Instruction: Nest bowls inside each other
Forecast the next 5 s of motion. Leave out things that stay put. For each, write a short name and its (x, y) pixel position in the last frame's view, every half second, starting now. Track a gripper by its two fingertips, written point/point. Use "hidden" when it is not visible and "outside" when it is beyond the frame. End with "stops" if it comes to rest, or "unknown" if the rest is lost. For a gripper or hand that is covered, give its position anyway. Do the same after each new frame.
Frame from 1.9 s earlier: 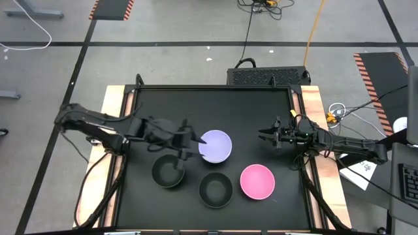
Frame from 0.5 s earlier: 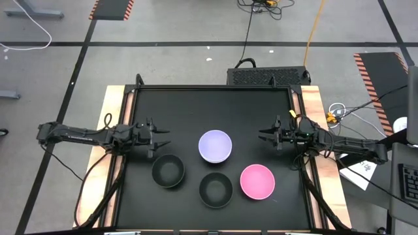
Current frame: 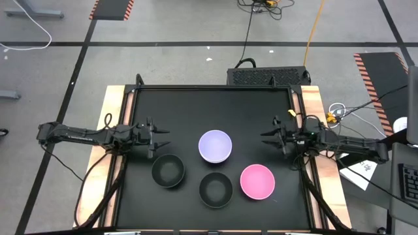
pink bowl: (257, 181) (257, 181) (257, 181) (257, 181) (257, 181) (257, 181) (258, 181) (255, 178) (250, 166) (243, 151) (235, 138)
right gripper: (260, 134)/(261, 142) (260, 137)/(261, 144) (257, 154)/(259, 160) (259, 163)/(260, 169) (263, 165)/(261, 171) (268, 167)/(264, 172) (269, 168)/(266, 172) (261, 164)/(259, 166) (253, 149)/(252, 151) (246, 135)/(245, 137) (237, 123)/(236, 125)

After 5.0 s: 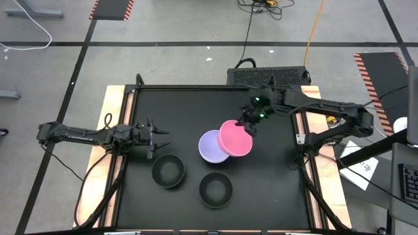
pink bowl: (235, 138) (223, 134) (219, 137) (217, 142) stops
right gripper: (237, 123)/(236, 125) (226, 120)/(225, 123) (222, 124)/(221, 126) (222, 130)/(221, 133) (222, 134)/(221, 136) (222, 135)/(221, 138) (221, 133)/(219, 139) (218, 127)/(217, 137) (227, 122)/(228, 131) (251, 124)/(251, 132) (261, 129)/(261, 136)

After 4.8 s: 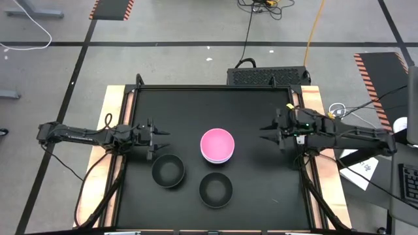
left gripper: (171, 134)/(171, 144) (171, 134)/(171, 144) (171, 134)/(171, 144) (171, 134)/(171, 144) (171, 134)/(171, 144) (170, 133)/(170, 144) (169, 137)/(166, 147) (167, 149)/(161, 155) (163, 151)/(161, 157) (157, 159)/(159, 164) (157, 160)/(160, 166)
right gripper: (259, 129)/(259, 137) (264, 128)/(264, 135) (263, 135)/(264, 143) (261, 139)/(262, 148) (259, 135)/(260, 144) stops

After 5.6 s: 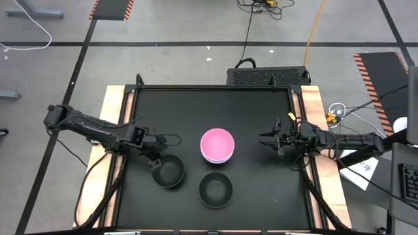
pink bowl: (217, 145) (217, 145) (217, 145) (217, 145) (217, 145) (215, 145) (213, 146) (212, 150) (211, 153) (209, 153) (208, 152)
lavender bowl: (217, 147) (217, 147) (217, 147) (217, 147) (217, 147) (215, 147) (213, 147) (212, 151) (211, 155) (209, 155) (208, 153)
black bowl: (168, 171) (167, 172) (170, 172) (186, 161) (202, 151) (206, 147) (210, 144) (212, 148) (210, 151) (208, 151) (207, 149)
left gripper: (157, 161)/(161, 169) (159, 165)/(161, 169) (162, 166)/(164, 168) (176, 154)/(178, 156) (193, 142)/(195, 144) (200, 140)/(201, 142) (207, 138)/(208, 140) (209, 142)/(210, 144) (209, 146)/(210, 148) stops

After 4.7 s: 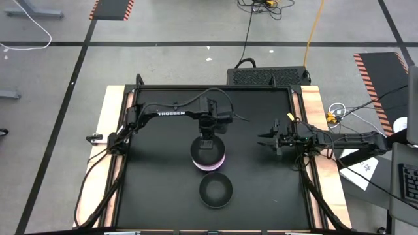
left gripper: (206, 146)/(207, 148) (206, 144)/(206, 146) (206, 145)/(207, 147) (207, 143)/(207, 145) (207, 141)/(208, 143) (207, 139)/(208, 141) (207, 137)/(207, 140) (206, 136)/(207, 139) (206, 136)/(207, 138) (206, 136)/(206, 139) (208, 139)/(209, 142)

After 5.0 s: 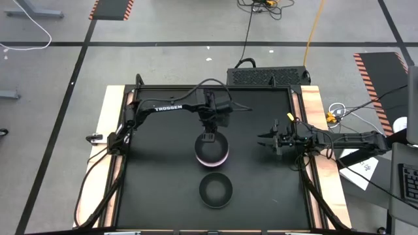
left gripper: (208, 139)/(209, 142) (209, 138)/(209, 143) (209, 136)/(209, 144) (204, 128)/(202, 137) (194, 122)/(192, 132) (179, 123)/(179, 131) (172, 121)/(172, 128) (167, 123)/(168, 129) (168, 130)/(167, 137) (168, 137)/(167, 144) (170, 137)/(168, 144)

